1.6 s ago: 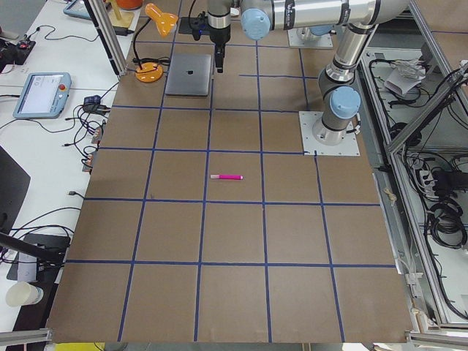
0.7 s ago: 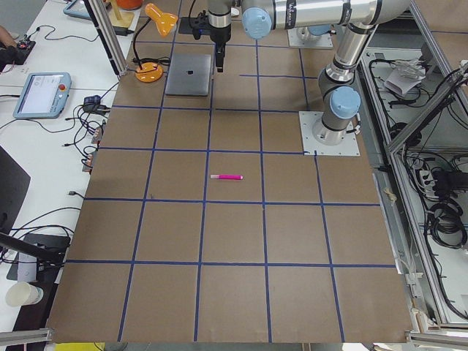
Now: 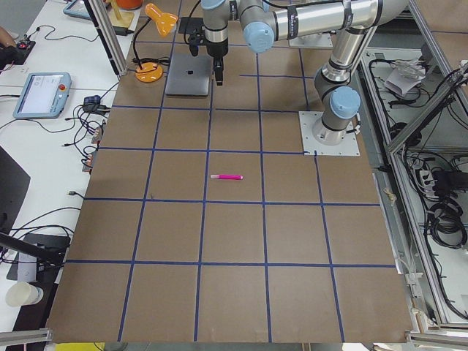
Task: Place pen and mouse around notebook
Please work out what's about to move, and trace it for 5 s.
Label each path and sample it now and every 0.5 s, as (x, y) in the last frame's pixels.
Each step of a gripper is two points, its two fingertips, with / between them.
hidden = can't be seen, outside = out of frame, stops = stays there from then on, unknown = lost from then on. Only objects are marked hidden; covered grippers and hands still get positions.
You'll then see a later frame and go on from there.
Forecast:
pink pen: (227, 177) (227, 177) (227, 177) (227, 177) (227, 177) (227, 177) (227, 177) (226, 176) (224, 170) (215, 150) (206, 131)
white computer mouse: hidden hidden (230, 12) (225, 8) (218, 4) (206, 14) (199, 22) stops
right gripper: (219, 85)/(219, 80) (219, 118)/(219, 113) (219, 152)/(219, 146) (221, 169)/(221, 163) (224, 180)/(224, 173) (224, 181)/(224, 176) (223, 180)/(223, 176) (223, 180)/(223, 175) (220, 173)/(220, 169) (214, 153)/(213, 150) (207, 133)/(205, 130)
left gripper: outside outside (228, 15)/(228, 9) (224, 12)/(224, 6) (217, 7)/(217, 2) (205, 17)/(205, 11) (197, 22)/(197, 15) (195, 18)/(194, 12) (193, 15)/(192, 9) outside outside

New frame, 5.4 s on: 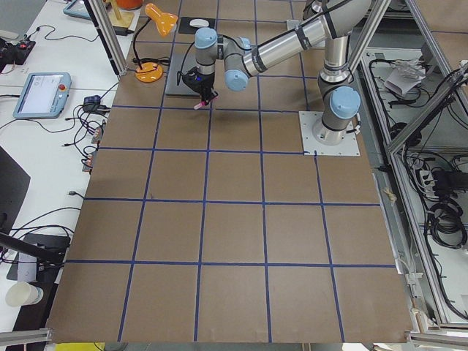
pink pen: (205, 102) (213, 88) (221, 75) (223, 74) (225, 73) (226, 74) stops
right gripper: (207, 103)/(204, 101) (215, 89)/(212, 88) (223, 75)/(219, 75) (225, 74)/(221, 73) (227, 73)/(223, 72) (228, 73)/(223, 73) (230, 74)/(224, 73) (230, 71)/(223, 71) (228, 69)/(222, 69) (221, 70)/(217, 68) (214, 71)/(212, 67)

